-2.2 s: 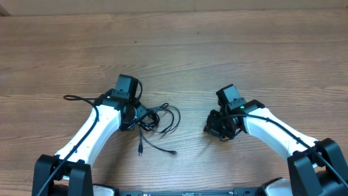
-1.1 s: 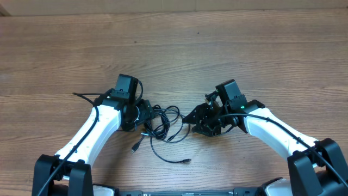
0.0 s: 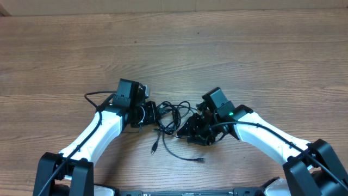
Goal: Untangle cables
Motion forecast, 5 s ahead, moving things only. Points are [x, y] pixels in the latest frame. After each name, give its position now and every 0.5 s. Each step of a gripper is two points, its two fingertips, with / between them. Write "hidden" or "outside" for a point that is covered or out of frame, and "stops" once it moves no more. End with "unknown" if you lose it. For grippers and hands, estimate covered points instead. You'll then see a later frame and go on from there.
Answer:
tangled black cables: [172, 122] [174, 124] [172, 126] [175, 126] [175, 131] [176, 131] [179, 126] [185, 124] [190, 125] [193, 127] [190, 126]
robot's left gripper: [160, 116]/[160, 116] [162, 119]/[162, 119] [159, 121]/[159, 120] [163, 121]/[163, 121] [161, 128]/[161, 128] [164, 127]/[164, 127] [162, 120]/[162, 120] [171, 119]/[171, 119] [176, 120]/[176, 120] [175, 127]/[175, 127] [176, 122]/[176, 122]
robot's right gripper: [179, 135]/[187, 140] [182, 130]/[186, 134] [181, 124]/[187, 130] [184, 124]/[185, 124] [205, 130]/[205, 130] [214, 121]/[223, 128] [199, 128]/[208, 133] [193, 123]/[199, 128] [212, 131]/[213, 131] [224, 126]/[226, 127] [221, 122]/[240, 134]

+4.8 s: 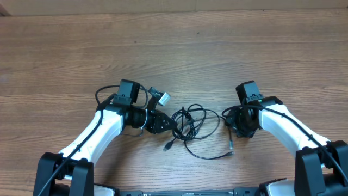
tangled black cables: [194, 126] [186, 125] [184, 125] [184, 126] [184, 126] [183, 123] [183, 119] stops
robot's left gripper: [176, 125]/[176, 125] [168, 121]/[171, 120] [156, 122]/[169, 107] [159, 139]/[175, 126] [157, 129]/[173, 118] [164, 127]/[165, 127] [168, 125]/[168, 124] [172, 125]/[173, 125] stops
robot's right gripper: [227, 125]/[235, 131] [214, 122]/[234, 136] [211, 126]/[231, 141] [214, 131]/[235, 145] [222, 142]/[246, 155] [223, 125]/[245, 141] [201, 126]/[214, 137] [195, 131]/[201, 138] [191, 135]/[196, 141] [189, 134]/[196, 141] [188, 135]/[197, 144]

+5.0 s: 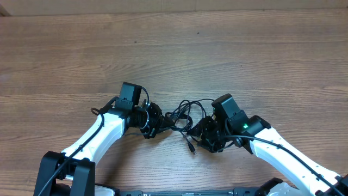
tangled black cables: [186, 119] [186, 118] [185, 115] [184, 113] [192, 125] [195, 131] [180, 123] [177, 121] [178, 121] [178, 122] [181, 123]
robot's left gripper: [174, 125]/[174, 125] [174, 125]/[174, 125] [174, 124]/[174, 124] [176, 125]/[176, 124] [179, 128]/[179, 128] [158, 121]/[158, 121] [149, 130]/[165, 112] [156, 140]/[169, 119] [157, 136]/[169, 118] [167, 130]/[168, 130] [170, 130]/[170, 130]
robot's right gripper: [188, 135]/[197, 144] [182, 134]/[191, 143] [183, 130]/[190, 138] [186, 121]/[192, 127] [195, 129]/[195, 129] [217, 147]/[217, 147] [190, 124]/[192, 125] [188, 123]/[193, 124] [189, 125]/[195, 126] [191, 128]/[197, 129] [194, 140]/[209, 147]

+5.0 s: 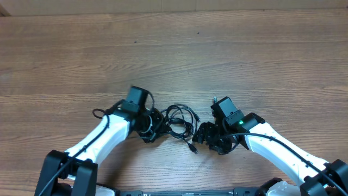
tangled black cables: [181, 123] [180, 121] [179, 119] [179, 118] [176, 125] [175, 127] [176, 127] [176, 127] [175, 130] [164, 126] [161, 125]
robot's left gripper: [170, 130]/[170, 130] [168, 126]/[169, 126] [172, 126]/[172, 125] [168, 125]/[169, 124] [143, 136]/[158, 121] [159, 130]/[174, 115] [138, 132]/[158, 118] [148, 149]/[160, 133] [163, 142]/[163, 142] [141, 113]/[145, 112] [125, 130]/[147, 113]
robot's right gripper: [194, 140]/[209, 147] [190, 134]/[210, 146] [185, 132]/[199, 140] [184, 133]/[197, 140] [186, 135]/[207, 145] [190, 132]/[211, 143] [199, 125]/[219, 135] [199, 124]/[220, 134] [202, 130]/[223, 141] [203, 129]/[224, 139] [204, 128]/[226, 139]

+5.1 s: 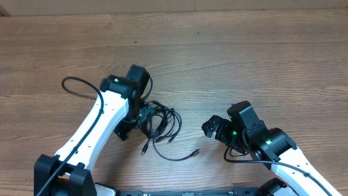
tangled black cables: [161, 125] [160, 126] [163, 125] [172, 122] [173, 122] [173, 122] [172, 123] [171, 125] [172, 127] [172, 132] [178, 131]
robot's left gripper: [127, 136]/[145, 119] [137, 142]/[146, 128] [144, 136]/[144, 136] [157, 124]/[157, 124] [161, 125]/[161, 125] [160, 125]/[161, 125] [162, 126]/[162, 126] [167, 127]/[167, 127] [157, 126]/[157, 125] [141, 122]/[141, 122] [139, 122]/[155, 103]
robot's right gripper: [204, 128]/[226, 139] [206, 127]/[228, 138] [201, 133]/[218, 141] [185, 141]/[196, 148] [173, 133]/[177, 138] [171, 133]/[175, 138] [171, 132]/[173, 135] [171, 132]/[171, 132] [178, 133]/[178, 133] [187, 134]/[187, 134] [188, 133]/[188, 133]

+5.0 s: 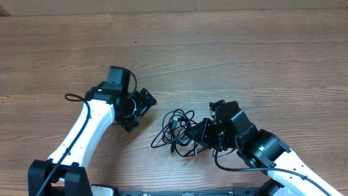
tangled black cables: [178, 131] [181, 128] [182, 126] [183, 125] [185, 124] [187, 124] [188, 124] [185, 123] [177, 124] [173, 130] [157, 125]
robot's left gripper: [139, 122]/[155, 103] [131, 118]/[149, 100] [140, 130]/[154, 116] [155, 135]/[169, 120] [162, 139]/[171, 120] [173, 129]/[176, 118] [179, 120]/[179, 120] [176, 114]/[176, 114] [160, 105]/[160, 104] [152, 104]/[152, 104] [133, 110]/[133, 110]
robot's right gripper: [188, 133]/[188, 133] [190, 130]/[190, 130] [190, 127]/[190, 127] [190, 127]/[191, 127] [191, 127]/[191, 127] [191, 127]/[191, 127] [192, 126]/[192, 126] [195, 131]/[195, 131] [191, 138]/[191, 138] [197, 154]/[197, 154] [197, 149]/[211, 152]

